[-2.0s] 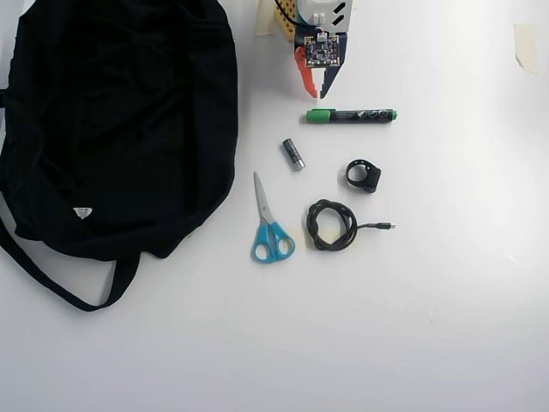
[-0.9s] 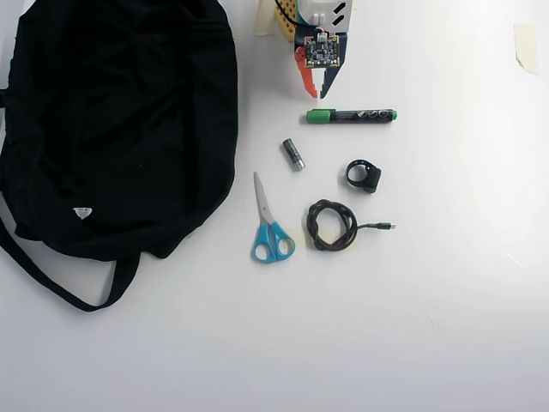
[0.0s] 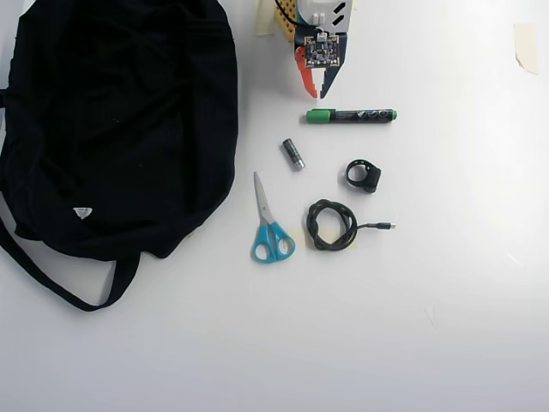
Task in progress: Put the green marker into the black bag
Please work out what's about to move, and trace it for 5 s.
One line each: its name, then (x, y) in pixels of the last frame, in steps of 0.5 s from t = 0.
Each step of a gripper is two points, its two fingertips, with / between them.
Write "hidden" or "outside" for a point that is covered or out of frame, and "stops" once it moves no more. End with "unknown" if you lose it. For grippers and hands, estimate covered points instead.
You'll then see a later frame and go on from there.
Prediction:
gripper: (318, 103)/(318, 102) (319, 108)/(319, 108) (332, 142)/(332, 142) (351, 187)/(351, 187) (355, 230)/(355, 230) (349, 234)/(349, 234) (359, 236)/(359, 236) (346, 198)/(347, 198) (353, 161)/(353, 161) (355, 140)/(355, 140) (358, 120)/(358, 120)

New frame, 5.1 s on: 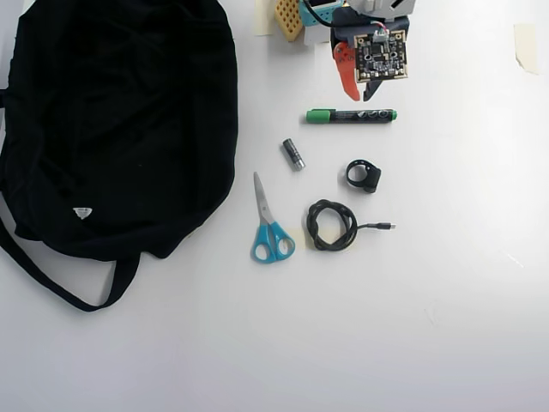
gripper: (354, 114)/(355, 114) (360, 102)/(360, 101) (352, 96)/(352, 96) (333, 93)/(333, 93) (331, 90)/(331, 90) (339, 107)/(340, 107) (354, 111)/(366, 109) (356, 123)/(379, 121) (355, 130)/(377, 128) (355, 130)/(377, 127) (356, 134)/(369, 132)

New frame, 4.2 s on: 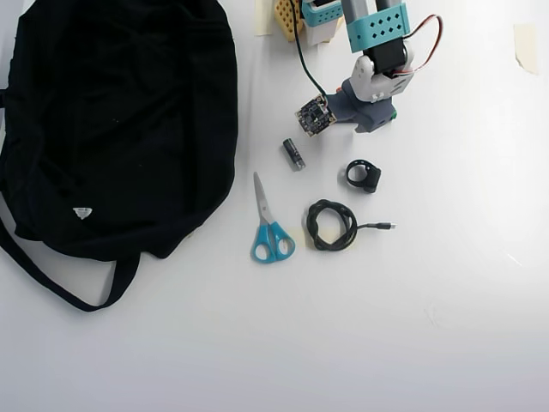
green marker: (352, 116) (353, 120) (353, 124) (354, 128) (361, 122) (337, 121) (261, 122) (168, 72) (157, 80) (146, 87) (144, 88)
gripper: (356, 132)/(378, 129) (356, 134)/(378, 131) (356, 134)/(363, 133) (356, 134)/(362, 133) (359, 124)/(365, 123) (343, 123)/(349, 123) (272, 131)/(277, 133) (192, 98)/(197, 101) (169, 86)/(194, 104) (292, 82)/(292, 82) (338, 90)/(338, 90)

